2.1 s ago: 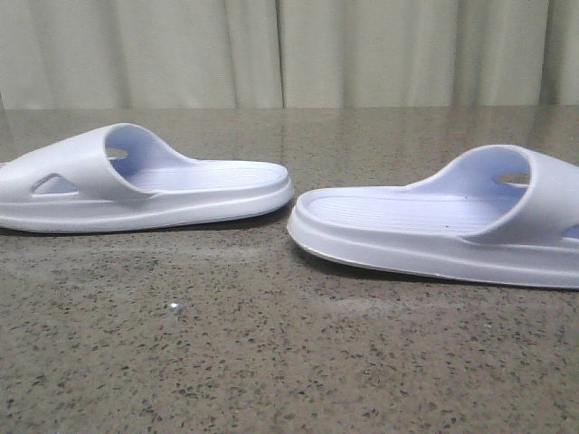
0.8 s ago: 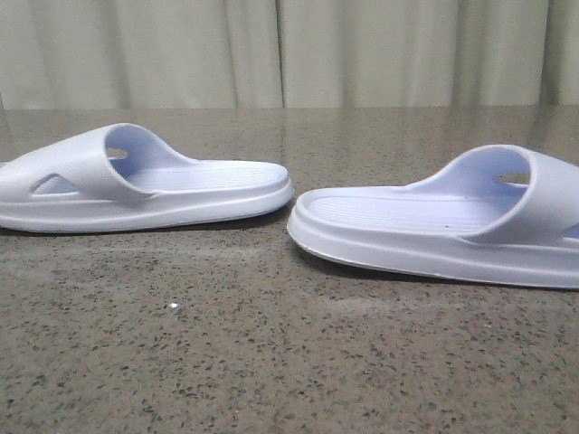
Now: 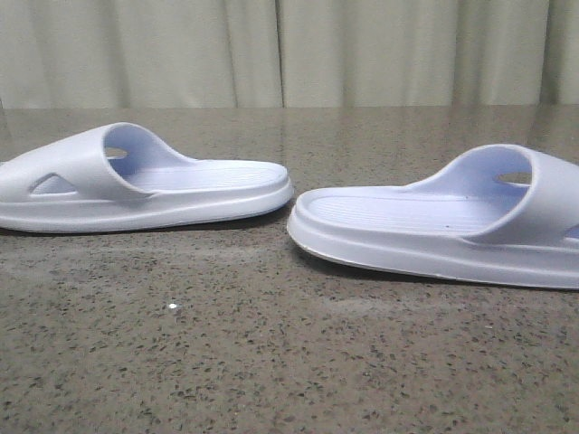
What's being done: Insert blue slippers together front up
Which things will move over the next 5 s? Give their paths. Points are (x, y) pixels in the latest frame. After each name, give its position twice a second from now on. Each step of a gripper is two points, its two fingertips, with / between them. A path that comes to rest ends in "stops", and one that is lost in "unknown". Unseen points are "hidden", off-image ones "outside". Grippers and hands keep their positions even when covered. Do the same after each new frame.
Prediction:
pale blue slipper: (138, 185) (138, 185) (138, 185) (138, 185) (138, 185) (138, 185) (138, 185) (138, 185) (140, 185) (149, 170) (151, 173)
left gripper: outside outside outside outside outside outside outside (27, 128)/(0, 192) (44, 134)/(11, 185) (25, 183)/(11, 201) (29, 184)/(14, 203)

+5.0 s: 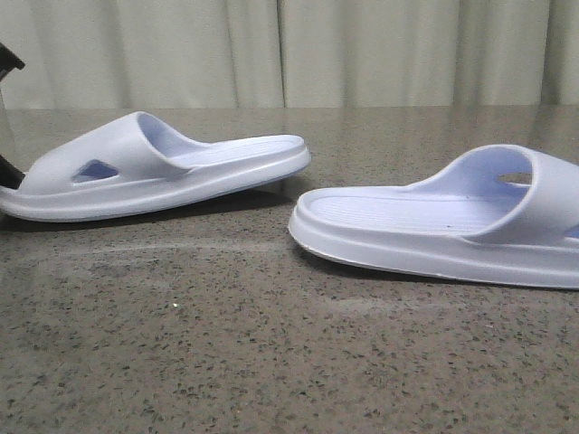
pale blue slipper: (151, 173) (149, 119) (156, 65) (161, 49) (163, 56) (165, 59) (167, 54) (170, 45) (174, 35) (178, 24) (179, 24)
pale blue slipper: (469, 224) (469, 224) (469, 224) (469, 224) (469, 224) (469, 224) (465, 224) (459, 223) (451, 174) hidden hidden

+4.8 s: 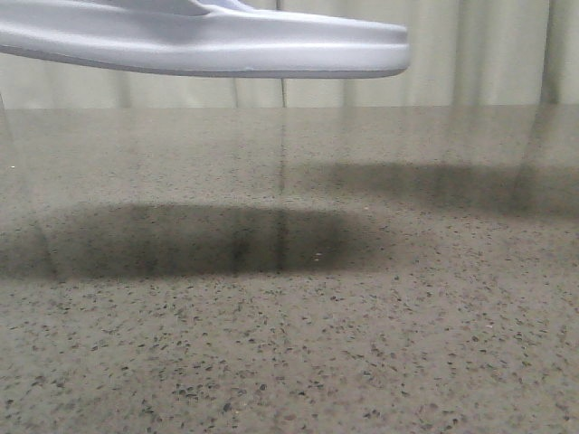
pale blue slipper: (178, 24) (179, 24) (213, 7) (230, 25) (244, 29) (256, 11) (261, 0) (257, 0) (264, 0) (252, 5) (231, 124)
pale blue slipper: hidden (443, 0) hidden hidden hidden hidden hidden hidden hidden hidden (398, 126)

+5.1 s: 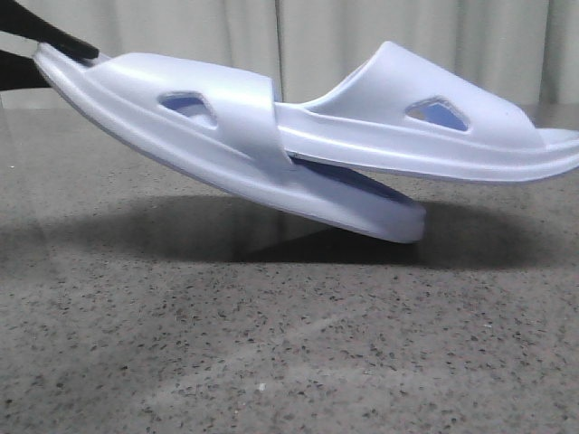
pale blue slipper: (226, 148) (233, 160) (232, 174) (233, 208) stops
pale blue slipper: (398, 126) (400, 127) (391, 145) (373, 152) stops
left gripper: (98, 53)/(78, 80) (107, 82)/(87, 107) (113, 65)/(72, 121) (104, 69)/(52, 153) (30, 30)/(0, 110) outside outside outside outside outside outside

